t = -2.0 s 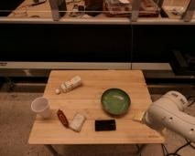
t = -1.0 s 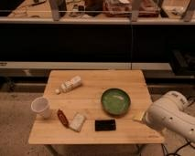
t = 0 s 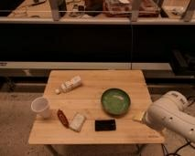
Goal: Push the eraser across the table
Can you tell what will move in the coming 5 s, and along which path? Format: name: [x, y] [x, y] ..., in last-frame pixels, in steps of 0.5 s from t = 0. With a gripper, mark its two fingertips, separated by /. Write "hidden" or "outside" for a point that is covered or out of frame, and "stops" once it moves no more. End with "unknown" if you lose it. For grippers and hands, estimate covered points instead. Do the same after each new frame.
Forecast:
black eraser: [105, 125] [105, 125] [105, 125] [105, 125] [105, 125] [105, 125] [105, 125] [105, 125] [105, 125] [105, 125] [106, 120]
robot's right gripper: [160, 131]/[135, 119] [160, 131]/[135, 119] [160, 132]/[135, 119] [142, 140]/[127, 132] [128, 139]/[127, 138] [124, 142]/[123, 141] [118, 141]/[117, 140] [111, 141]/[110, 140] [106, 137]/[105, 136] [103, 132]/[102, 132] [103, 125]/[103, 125]

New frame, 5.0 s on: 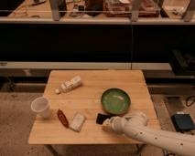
black eraser: [106, 120] [109, 117] [114, 115] [116, 112] [115, 110] [115, 110] [115, 110] [115, 110] [115, 110] [115, 110] [111, 108]
green bowl: [116, 102] [116, 101] [118, 98] [118, 96] [119, 94] stops
robot's right gripper: [103, 125]/[103, 125] [106, 121]/[105, 120] [112, 119]/[111, 119] [113, 118]/[112, 117] [111, 113]/[111, 113] [112, 118]/[112, 117] [121, 117]/[120, 117] [126, 113]/[125, 112] [128, 111]/[127, 111] [127, 113]/[127, 112] [121, 113]/[120, 112]

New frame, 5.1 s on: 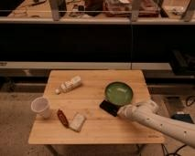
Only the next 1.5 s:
black eraser: [110, 108] [101, 105] [95, 101] [89, 96]
robot's right gripper: [119, 113]/[118, 112] [110, 112]/[109, 111] [102, 109]/[101, 108] [94, 104]/[93, 104]

